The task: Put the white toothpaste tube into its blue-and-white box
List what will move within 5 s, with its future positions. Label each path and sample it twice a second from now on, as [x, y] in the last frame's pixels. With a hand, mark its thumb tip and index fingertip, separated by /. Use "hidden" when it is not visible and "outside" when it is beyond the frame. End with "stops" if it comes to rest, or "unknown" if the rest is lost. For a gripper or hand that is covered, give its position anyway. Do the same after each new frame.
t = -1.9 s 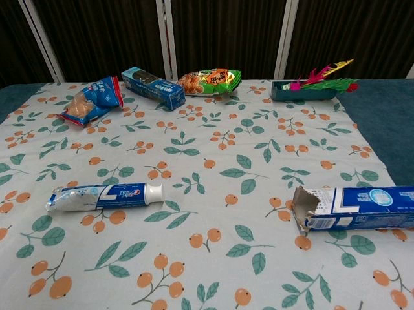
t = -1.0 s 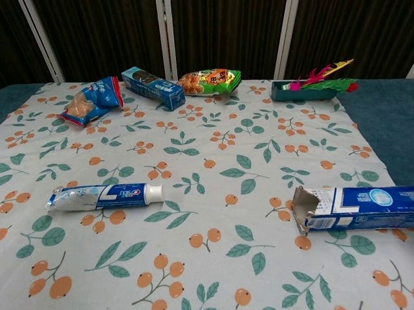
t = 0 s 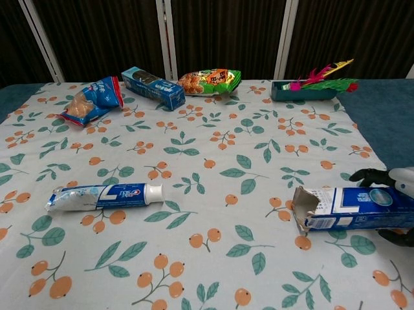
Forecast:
white and blue toothpaste tube: [105, 197] [105, 197] [105, 197] [105, 197] [105, 197] [102, 202] [98, 197] [111, 122] [146, 52] [157, 11] [169, 28]
open blue-and-white toothpaste box: [374, 209] [378, 201] [389, 169] [400, 162] [404, 156] [405, 156] [407, 152] [398, 135] [376, 113] [355, 114] [351, 119]
left robot hand: outside outside outside [58, 207]/[88, 165] [87, 211]/[105, 183] [85, 216]/[92, 193] [83, 207]/[86, 188] [94, 130]/[98, 110] [122, 58]/[129, 38] [131, 14]/[139, 1] [143, 32]/[152, 9]
right robot hand: [380, 232]/[351, 179] [378, 214]/[365, 178] [393, 185]/[385, 145] [402, 176]/[394, 138] [406, 169]/[399, 131] [407, 170]/[400, 132] [408, 166]/[401, 127] [400, 149]/[397, 109] [376, 126]/[383, 83] [356, 128]/[358, 80] [353, 133]/[354, 84]

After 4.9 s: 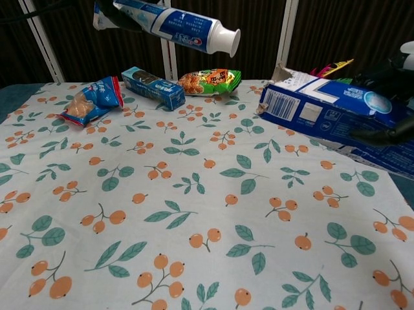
white and blue toothpaste tube: [167, 25] [180, 42] [194, 47] [212, 49] [227, 48] [229, 51] [239, 49] [245, 44] hidden hidden hidden
open blue-and-white toothpaste box: [349, 120] [358, 114] [365, 112] [368, 113] [368, 115] [363, 110] [346, 104] [334, 84] [343, 50] [368, 22] hidden
left robot hand: [140, 29]/[149, 6] [154, 45]/[164, 20] [168, 49]/[178, 25] [184, 51]/[194, 27] [197, 51]/[207, 26] [201, 53]/[211, 29] [211, 48]/[223, 25] [217, 41]/[229, 19] outside outside outside
right robot hand: [351, 134]/[352, 85] [358, 129]/[363, 79] [366, 128]/[371, 77] [371, 129]/[374, 78] [370, 131]/[375, 80] [366, 125]/[371, 75] [347, 114]/[354, 67] [329, 87]/[344, 46] [335, 52]/[361, 18] [362, 21]/[389, 4] outside

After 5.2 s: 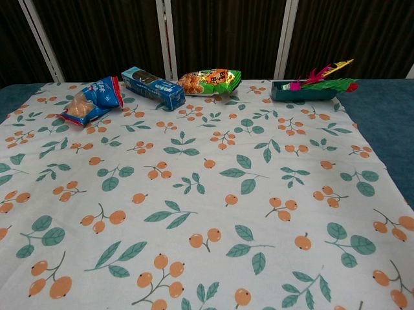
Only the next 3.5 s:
open blue-and-white toothpaste box: hidden hidden hidden [413, 16] [395, 100] [357, 204] [337, 223] [337, 223]
right robot hand: outside outside outside outside outside [339, 200]/[342, 149] [333, 208]/[317, 153] [397, 189]/[369, 131]

